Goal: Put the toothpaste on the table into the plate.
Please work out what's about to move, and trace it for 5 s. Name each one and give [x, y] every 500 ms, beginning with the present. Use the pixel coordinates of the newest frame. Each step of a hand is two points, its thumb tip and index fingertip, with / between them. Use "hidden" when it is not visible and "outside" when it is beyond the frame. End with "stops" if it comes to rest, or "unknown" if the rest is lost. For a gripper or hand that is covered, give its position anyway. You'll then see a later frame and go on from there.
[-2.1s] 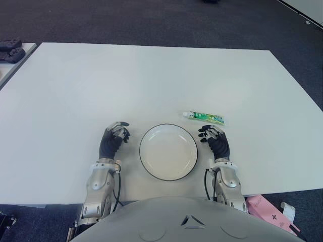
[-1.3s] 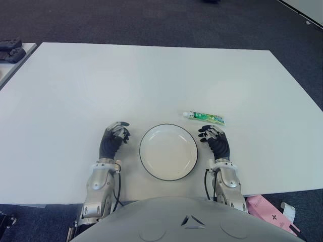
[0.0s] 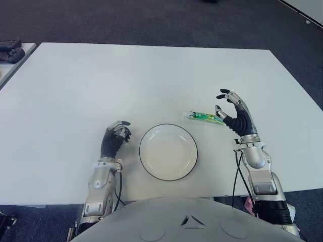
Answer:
green toothpaste tube: [205, 118] [205, 118] [205, 118] [206, 119] [207, 120] [209, 122] [209, 122] [208, 122] [209, 119] [215, 113] [219, 111]
right robot hand: [217, 105]/[220, 90] [209, 97]/[215, 79] [204, 101]/[205, 86] [200, 107]/[198, 93] [198, 117]/[195, 102] [195, 128]/[193, 111] [194, 130]/[192, 113] [195, 126]/[191, 111] [197, 119]/[192, 107] [200, 114]/[196, 105] [204, 111]/[199, 105]

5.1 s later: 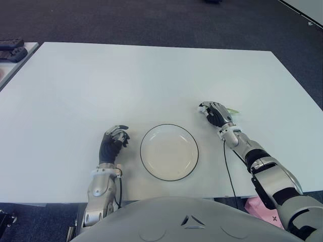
green toothpaste tube: [220, 110] [221, 111] [222, 111] [222, 106] [222, 101] [210, 110] [196, 122] [185, 132] [174, 143] [173, 146] [173, 148]
right robot hand: [204, 111]/[199, 105] [206, 111]/[200, 106] [207, 110]/[202, 105] [209, 103]/[202, 97] [212, 97]/[203, 90] [200, 106]/[190, 100] [187, 118]/[174, 113] [179, 127]/[167, 123] [172, 136]/[160, 134] [170, 143]/[161, 143] [170, 144]/[161, 144]

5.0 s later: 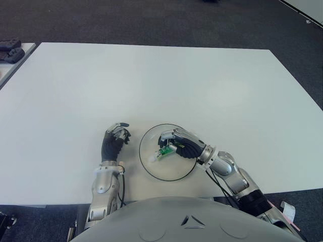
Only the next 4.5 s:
right robot hand: [170, 144]/[161, 144] [175, 134]/[167, 130] [182, 122]/[175, 117] [193, 116]/[186, 111] [207, 112]/[198, 106] [212, 115]/[204, 109] [212, 123]/[204, 117] [209, 125]/[202, 120] [208, 125]/[201, 120] [206, 126]/[198, 121]

